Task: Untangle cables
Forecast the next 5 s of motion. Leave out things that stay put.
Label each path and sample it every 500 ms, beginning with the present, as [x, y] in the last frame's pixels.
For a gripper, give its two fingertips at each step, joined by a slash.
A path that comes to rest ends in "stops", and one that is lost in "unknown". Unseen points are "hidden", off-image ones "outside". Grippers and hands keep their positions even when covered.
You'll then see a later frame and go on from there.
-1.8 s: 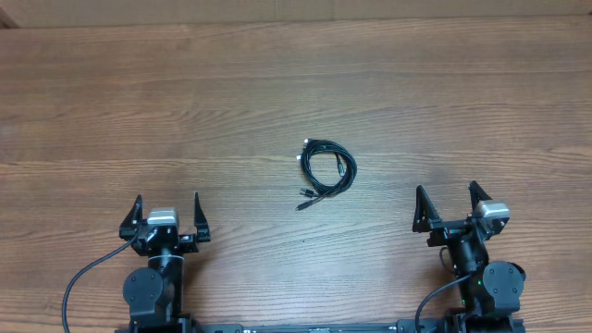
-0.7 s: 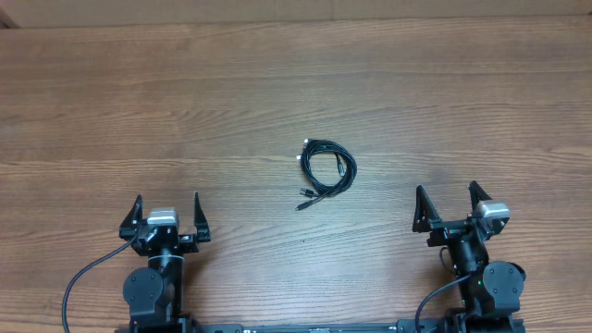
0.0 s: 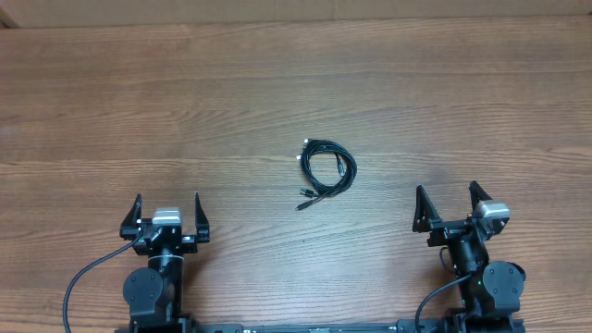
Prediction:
black cable bundle: [327, 170] [327, 170] [327, 170] [327, 170] [327, 170] [327, 170] [327, 170] [326, 171] [311, 141] [288, 141] [280, 140]
robot's left gripper: [143, 197]/[195, 195] [145, 196]/[197, 196] [143, 195]/[196, 194] [126, 140]/[185, 142] [208, 100]/[257, 118] [322, 138]/[344, 143] [299, 169]/[315, 165] [309, 170]/[310, 169] [291, 135]/[291, 135] [261, 132]/[262, 132] [261, 131]/[261, 131]
robot's right gripper: [422, 187]/[470, 183] [423, 187]/[469, 183] [419, 190]/[465, 184] [428, 171]/[476, 168] [421, 135]/[469, 140] [421, 128]/[464, 134] [430, 129]/[470, 141] [428, 129]/[469, 141] [384, 117]/[417, 118] [306, 135]/[330, 130] [294, 140]/[310, 134]

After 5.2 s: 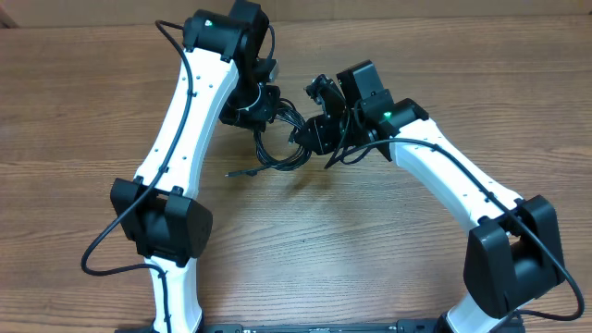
black cable bundle: [280, 139] [280, 122] [280, 106] [279, 100] [289, 86] [293, 88] [297, 98] [316, 112] [323, 118] [324, 123] [326, 127]
robot's left gripper: [263, 129]/[263, 129] [255, 110]/[255, 110] [254, 102]/[255, 102] [256, 87]/[256, 87] [253, 80]/[254, 80] [268, 85]/[269, 85] [274, 89]/[274, 89] [259, 94]/[273, 89] [297, 119]/[308, 126] [311, 119]/[313, 131] [311, 132]/[311, 142]
robot's right gripper: [299, 139]/[302, 138] [298, 129]/[298, 129] [339, 69]/[342, 73] [337, 87]/[351, 96] [328, 93]/[345, 104] [308, 92]/[325, 105] [315, 105]/[315, 105] [328, 108]/[328, 108] [330, 113]/[330, 113] [331, 116]/[331, 116] [332, 119]/[332, 119]

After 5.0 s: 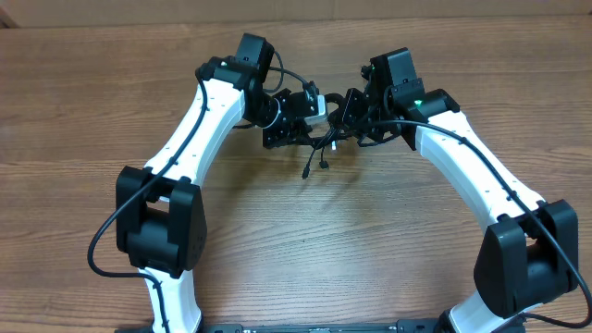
black cable bundle: [326, 127] [328, 130] [320, 128] [328, 135] [334, 135] [338, 121] [350, 121] [353, 127] [347, 122] [339, 110] [332, 110]
robot's left gripper: [311, 132]/[311, 142] [316, 144]/[316, 145] [271, 106]/[271, 106] [212, 91]/[212, 91] [259, 86]/[266, 87] [310, 99]/[320, 102] [333, 115]/[341, 119] [340, 138]/[346, 140] [308, 110]/[308, 110] [240, 109]/[250, 108] [264, 71]/[287, 77]
robot's right gripper: [332, 119]/[332, 119] [333, 121]/[333, 121] [352, 127]/[352, 127] [373, 135]/[373, 135] [345, 119]/[345, 119] [353, 101]/[353, 101] [363, 99]/[363, 99] [363, 101]/[363, 101] [380, 111]/[380, 111] [361, 87]/[361, 87] [343, 88]/[343, 88]

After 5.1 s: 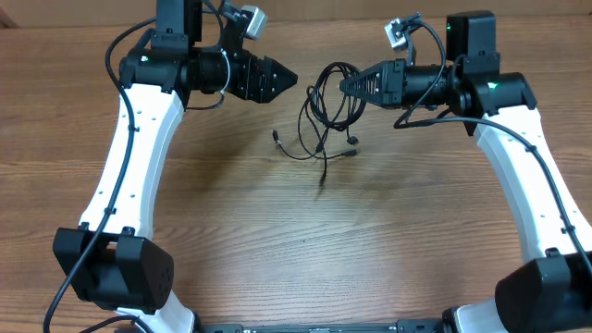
black cable bundle: [331, 110] [330, 113] [338, 116] [305, 115] [288, 117] [281, 119] [280, 116] [282, 114] [282, 115] [283, 118] [287, 120]
robot's left gripper: [271, 69]/[297, 78] [303, 76]/[326, 92] [332, 91]/[332, 91] [277, 87]/[278, 87] [248, 96]/[248, 96] [263, 100]/[263, 100] [263, 97]/[263, 97] [267, 94]/[268, 94] [272, 95]/[272, 95] [280, 96]/[280, 95] [286, 91]/[286, 91]
robot's right gripper: [343, 88]/[343, 88] [342, 92]/[342, 92] [344, 95]/[344, 95] [368, 95]/[384, 102] [331, 83]/[344, 91] [302, 77]/[313, 86] [298, 75]/[308, 84] [295, 69]/[304, 78] [277, 73]/[286, 81] [279, 73]/[288, 80] [282, 79]/[284, 81]

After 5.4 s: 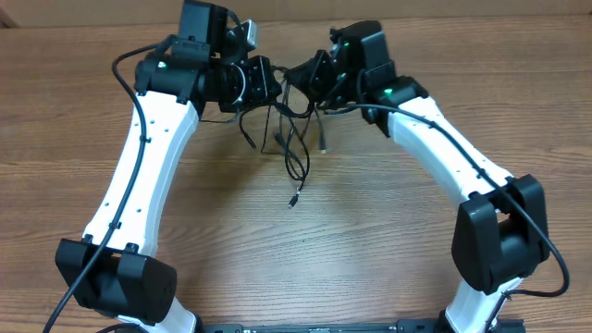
black cable bundle: [290, 122] [289, 93] [278, 122] [279, 119] [280, 120] [279, 120] [298, 89] [339, 83] [331, 117] [310, 131] [293, 122]
robot's left gripper: [279, 90]/[279, 90] [261, 108]/[261, 108] [263, 99]/[264, 100] [268, 96]/[268, 96] [271, 93]/[271, 93] [271, 92]/[272, 92] [242, 90]/[242, 89] [260, 89]/[260, 89] [248, 96]/[248, 96] [249, 106]/[249, 106] [266, 91]/[266, 91]
robot's right gripper: [289, 74]/[289, 74] [383, 5]/[383, 5] [388, 58]/[397, 77] [300, 96]/[320, 110] [273, 93]/[289, 105] [273, 103]/[274, 103] [356, 31]/[356, 31] [441, 48]/[441, 48] [424, 121]/[424, 121] [384, 138]/[384, 139] [359, 126]/[381, 130]

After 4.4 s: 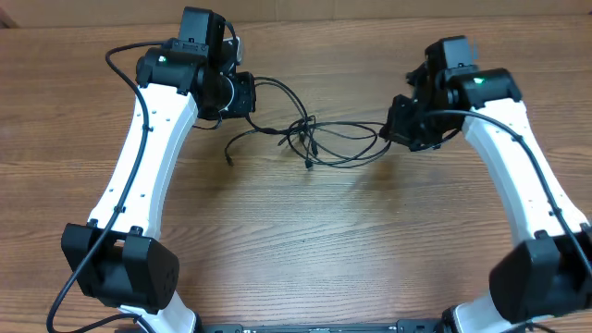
black cable bundle: [314, 132] [293, 125] [289, 114] [278, 113] [271, 113] [280, 111] [294, 111] [306, 112] [319, 132] stops
robot's left gripper: [248, 106]/[249, 106] [260, 94]/[260, 94] [271, 81]/[271, 81] [272, 87]/[272, 87] [272, 91]/[272, 91] [262, 90]/[263, 90] [248, 91]/[248, 91] [243, 94]/[243, 94] [244, 95]/[244, 95] [245, 91]/[245, 91] [247, 91]/[247, 91]
robot's right gripper: [384, 136]/[384, 137] [366, 131]/[383, 136] [324, 121]/[349, 111] [293, 135]/[312, 115] [282, 124]/[297, 107] [295, 125]/[295, 125] [302, 75]/[302, 75] [419, 77]/[421, 77] [413, 94]/[444, 106] [410, 95]/[448, 109] [404, 95]/[442, 111]

